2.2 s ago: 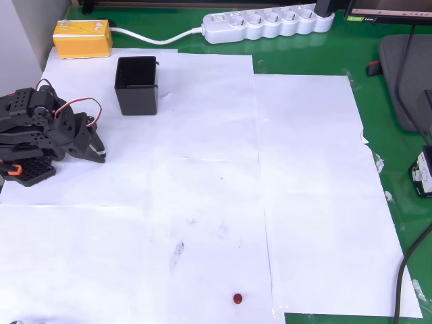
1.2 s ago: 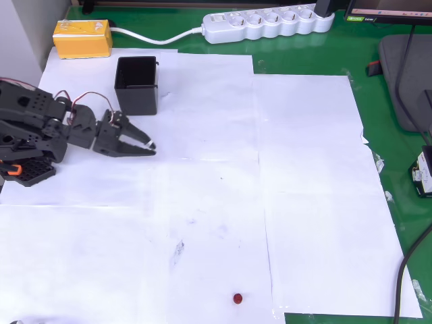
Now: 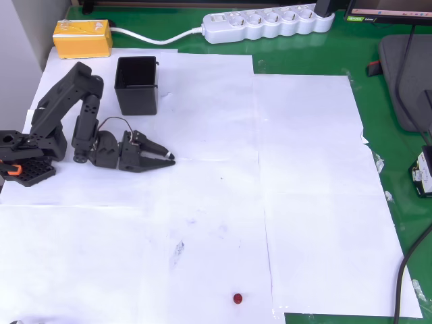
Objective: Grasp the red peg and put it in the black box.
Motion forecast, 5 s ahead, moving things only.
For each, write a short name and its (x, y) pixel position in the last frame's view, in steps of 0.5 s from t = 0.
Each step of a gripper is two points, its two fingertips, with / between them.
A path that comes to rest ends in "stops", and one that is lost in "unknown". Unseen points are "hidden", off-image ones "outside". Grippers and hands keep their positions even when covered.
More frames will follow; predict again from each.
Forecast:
black robot gripper: (175, 163)/(174, 158) (178, 162)/(177, 157) (181, 172)/(180, 167) (185, 214)/(187, 206) (180, 237)/(191, 219) (176, 259)/(194, 232) (192, 283)/(213, 251) (209, 299)/(229, 266) (221, 309)/(241, 273) (227, 311)/(247, 271) (231, 310)/(251, 265)

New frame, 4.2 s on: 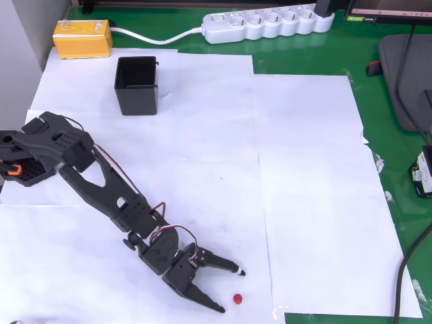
small red peg: (238, 298) (238, 298) (238, 298) (238, 298) (238, 298) (238, 298) (243, 286) (246, 278) (241, 272) (224, 236) (192, 131)
black robot gripper: (225, 312)/(245, 275) (229, 311)/(249, 269) (233, 309)/(252, 263) (236, 310)/(254, 263) (236, 310)/(255, 263) (237, 309)/(256, 262) (245, 295)/(256, 268) (249, 288)/(255, 275) (243, 281)/(248, 270) (226, 244)/(232, 234) (194, 139)/(198, 129)

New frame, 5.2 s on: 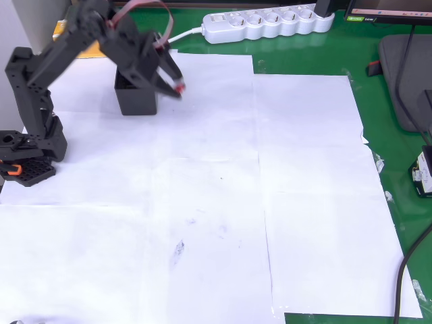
small red peg: (179, 88) (153, 60) (140, 57) (136, 66) hidden hidden hidden hidden hidden hidden hidden
black robot gripper: (181, 97)/(184, 87) (153, 69)/(156, 60) (139, 65)/(141, 56) (133, 75)/(137, 64) (134, 76)/(135, 59) (136, 74)/(137, 58) (136, 60)/(136, 52) (116, 117)/(117, 110) (105, 152)/(105, 146) (105, 156)/(106, 150) (105, 160)/(106, 154)

